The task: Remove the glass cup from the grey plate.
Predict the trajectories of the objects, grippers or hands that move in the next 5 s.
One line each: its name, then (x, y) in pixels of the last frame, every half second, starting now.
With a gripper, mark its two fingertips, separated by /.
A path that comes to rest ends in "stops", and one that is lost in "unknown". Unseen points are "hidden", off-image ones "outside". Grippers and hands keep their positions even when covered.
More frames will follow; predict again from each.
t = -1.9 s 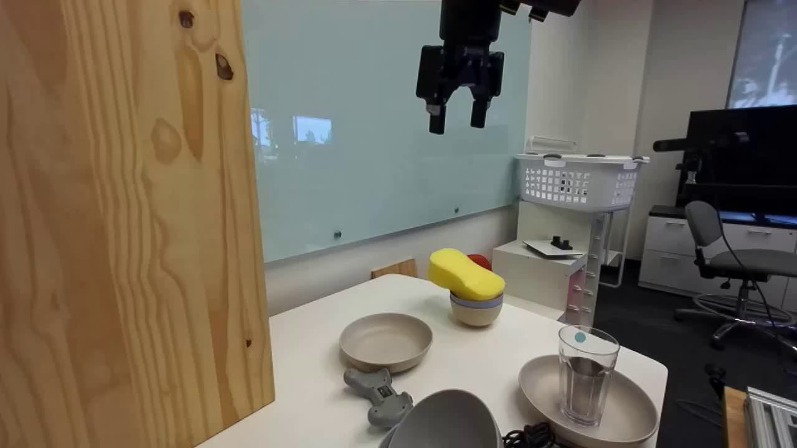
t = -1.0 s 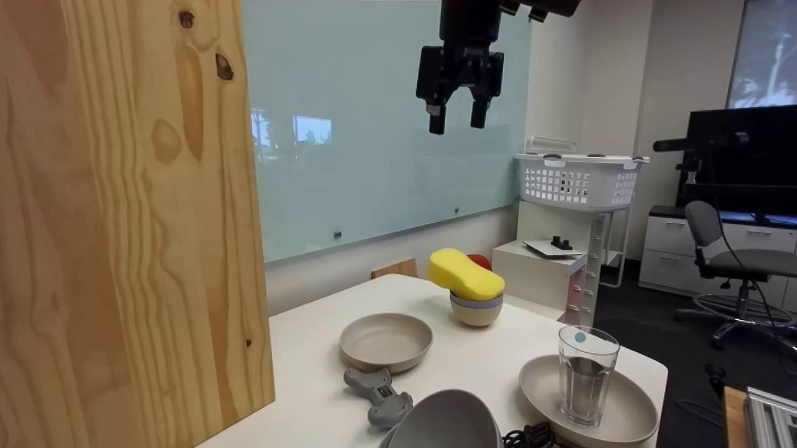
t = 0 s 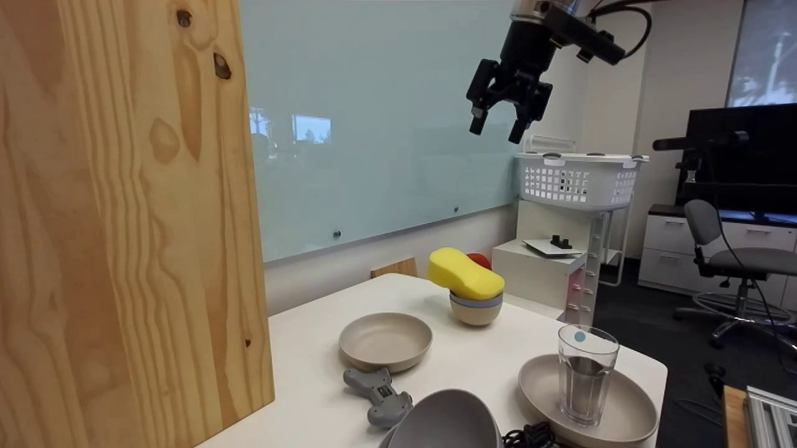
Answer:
gripper: (512, 141)/(476, 133) (553, 196)/(518, 186) (593, 226)/(555, 216) (617, 235)/(583, 231) (606, 236)/(584, 237) (602, 241)/(584, 244) (594, 259)/(593, 267) (572, 259)/(582, 270) (551, 268)/(565, 281) (547, 280)/(561, 291) (545, 292)/(560, 303)

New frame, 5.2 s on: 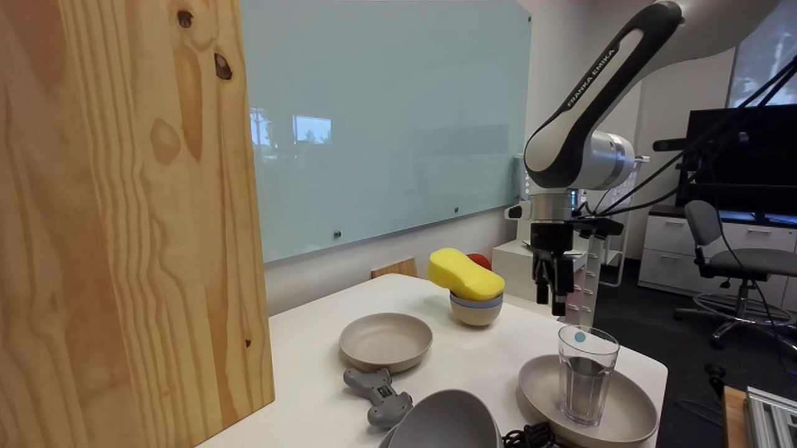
clear glass cup: (585, 375) (585, 375) (585, 375) (585, 375) (585, 375) (585, 375) (585, 375) (585, 375) (585, 375) (590, 380) (585, 356)
gripper: (543, 302)/(559, 313) (544, 313)/(562, 323) (555, 313)/(579, 318) (559, 310)/(583, 318) (546, 314)/(568, 323) (554, 313)/(575, 323) (561, 314)/(582, 326) (564, 319)/(585, 334) (573, 332)/(585, 340) (583, 339)/(584, 340) (574, 320)/(575, 321)

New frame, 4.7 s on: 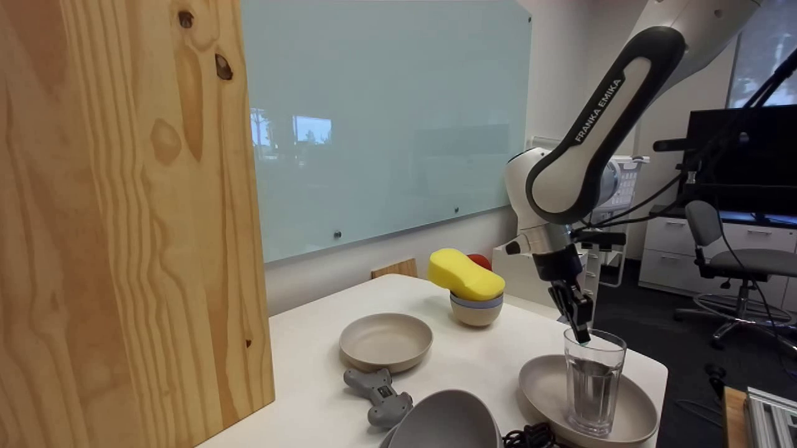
clear glass cup: (593, 382) (582, 344) (593, 315) (599, 296) (585, 283) (578, 282) (575, 284) (573, 289) (574, 295) (571, 296) (557, 298)
gripper: (582, 338)/(583, 339) (572, 306)/(573, 307) (582, 276)/(583, 277) (601, 264)/(602, 264) (586, 252)/(587, 253) (579, 252)/(580, 253) (576, 255)/(576, 256) (572, 264)/(572, 264) (573, 270)/(573, 270) (573, 271)/(573, 271) (560, 272)/(560, 273)

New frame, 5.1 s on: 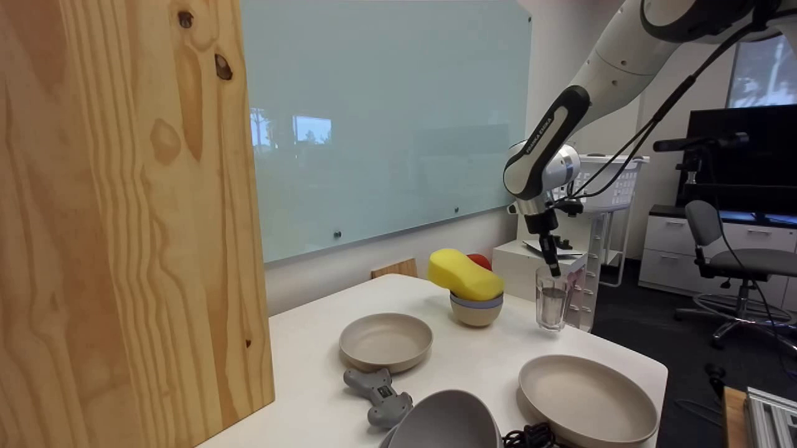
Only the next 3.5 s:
clear glass cup: (553, 300) (543, 306) (538, 310) stops
gripper: (557, 274)/(557, 274) (549, 282)/(549, 283) (546, 286)/(545, 287) (552, 291)/(549, 296) (546, 284)/(542, 293) (528, 246)/(525, 254) (487, 192)/(487, 203) (468, 185)/(467, 196)

